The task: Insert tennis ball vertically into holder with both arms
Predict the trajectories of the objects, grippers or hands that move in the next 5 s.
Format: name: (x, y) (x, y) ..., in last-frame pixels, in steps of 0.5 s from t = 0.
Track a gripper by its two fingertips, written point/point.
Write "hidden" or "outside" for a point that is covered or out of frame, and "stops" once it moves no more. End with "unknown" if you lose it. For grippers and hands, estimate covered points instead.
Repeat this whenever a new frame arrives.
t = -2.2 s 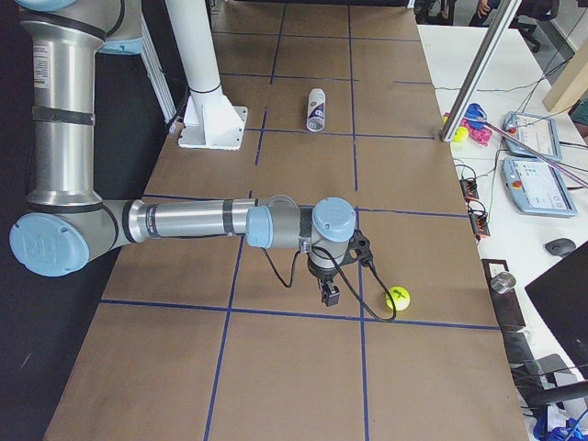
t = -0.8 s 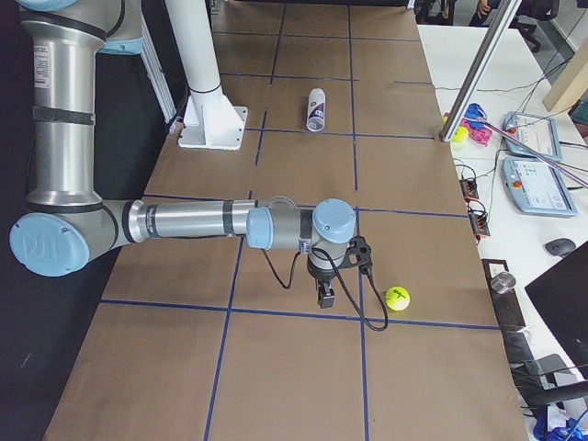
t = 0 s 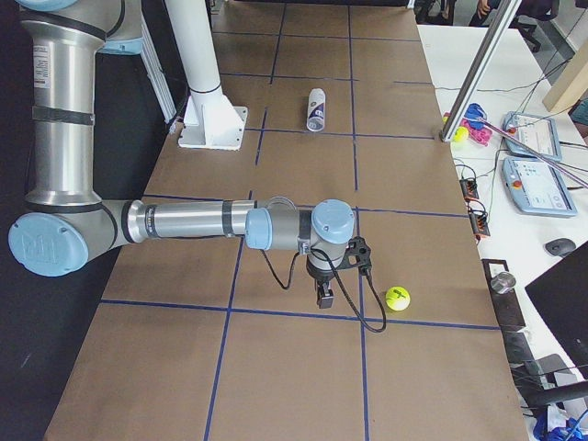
robot's left gripper: outside outside/(325, 3) (342, 7)/(332, 12) (339, 32)/(324, 35) (328, 66)/(310, 69) (326, 86)/(306, 91) (331, 105)/(310, 109) (326, 112)/(306, 115) (325, 115)/(306, 118) (324, 118)/(305, 121) (324, 120)/(305, 122)

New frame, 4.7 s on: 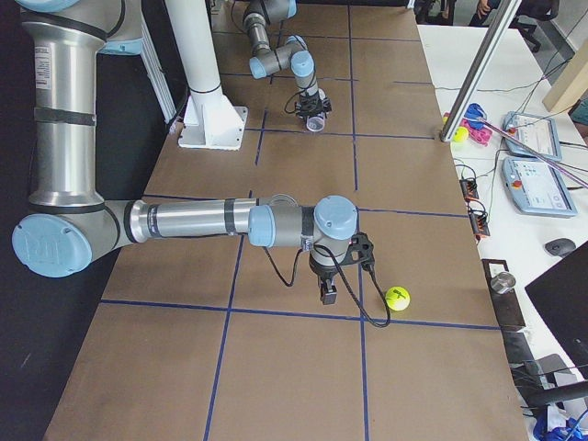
white tennis ball can: (316, 109) (316, 109) (316, 109) (318, 108) (323, 105) (329, 102) (331, 102) (331, 104) (331, 106) (328, 108) (324, 109)
robot's left gripper: (324, 119)/(305, 121) (324, 121)/(305, 123) (324, 121)/(306, 124) (325, 122)/(309, 125) (326, 123)/(312, 126) (337, 116)/(322, 122) (350, 102)/(334, 110) (350, 91)/(336, 99) (343, 96)/(331, 103) (337, 99)/(324, 106) (333, 101)/(320, 108)
robot's right gripper: (318, 266)/(324, 298) (318, 266)/(325, 297) (318, 266)/(324, 297) (318, 266)/(324, 297) (318, 266)/(324, 297) (318, 264)/(325, 295) (320, 263)/(328, 293) (321, 262)/(330, 292) (329, 242)/(340, 269) (345, 206)/(355, 230) (351, 189)/(357, 211)

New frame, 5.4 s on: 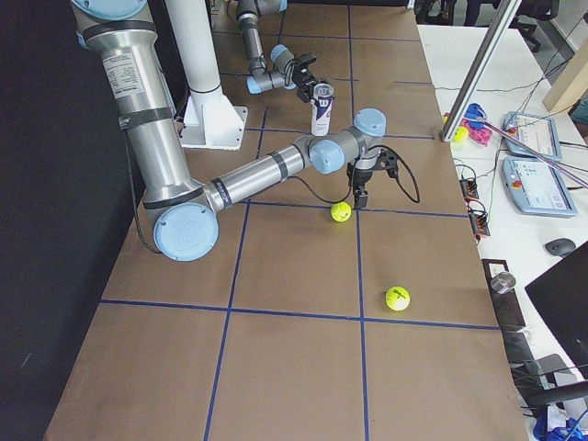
yellow tennis ball: (341, 211) (341, 211) (341, 211) (341, 211) (341, 211) (341, 211) (342, 208) (340, 181) (335, 135) (330, 90) hidden
robot's right gripper: (351, 186)/(356, 208) (347, 189)/(353, 209) (343, 193)/(350, 212) (340, 196)/(347, 214) (341, 201)/(349, 218) (339, 204)/(347, 221) (338, 208)/(344, 221) (342, 174)/(347, 187) (335, 113)/(336, 127) (331, 82)/(330, 96) (326, 76)/(325, 91)

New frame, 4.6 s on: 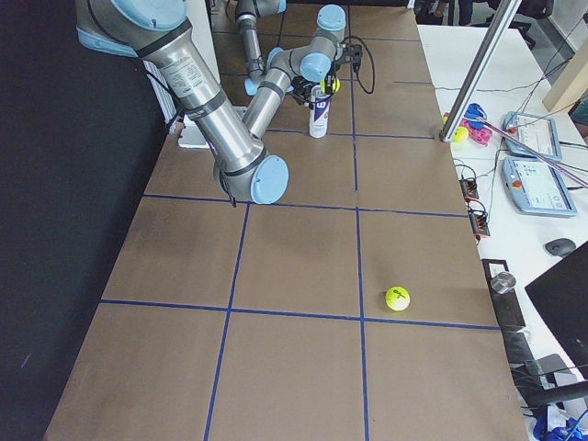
robot's right gripper: (330, 80)/(329, 94) (326, 76)/(325, 91) (323, 76)/(322, 90) (322, 72)/(321, 92) (331, 79)/(330, 99) (353, 117)/(353, 138) (366, 174)/(372, 194) (378, 226)/(388, 247) (383, 263)/(396, 286) (388, 278)/(402, 300) (390, 283)/(404, 305)

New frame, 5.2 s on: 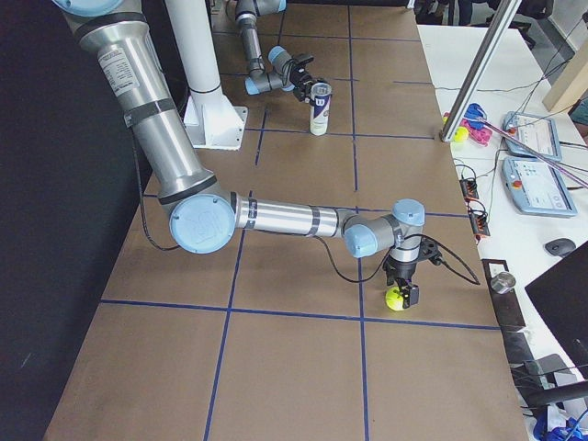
yellow tennis ball: (397, 299) (397, 299) (398, 296) (401, 289) (389, 247) (368, 184) (347, 121) (331, 89) hidden hidden hidden
robot's right gripper: (390, 286)/(405, 307) (389, 285)/(404, 306) (388, 289)/(404, 309) (392, 293)/(403, 307) (394, 248)/(405, 263) (374, 176)/(380, 191) (344, 110)/(345, 126) (329, 75)/(327, 90) (323, 69)/(321, 84) stops

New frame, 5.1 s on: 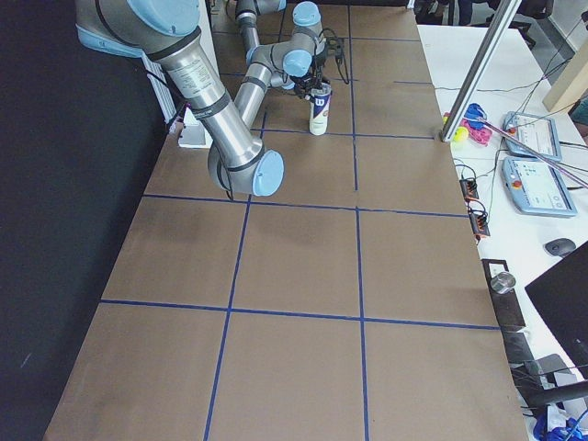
robot's left gripper: (331, 95)/(315, 103) (329, 86)/(313, 93) (325, 63)/(308, 67) (333, 50)/(317, 53) (350, 55)/(340, 61) (368, 49)/(361, 57) (370, 34)/(367, 43) (370, 8)/(365, 20) outside outside outside
robot's right gripper: (322, 69)/(320, 89) (335, 74)/(332, 95) (353, 93)/(351, 115) (368, 124)/(370, 146) (389, 163)/(396, 185) (401, 192)/(411, 216) (398, 217)/(407, 244) (382, 248)/(387, 277) (369, 262)/(373, 292) (358, 277)/(360, 310) (352, 287)/(357, 321)

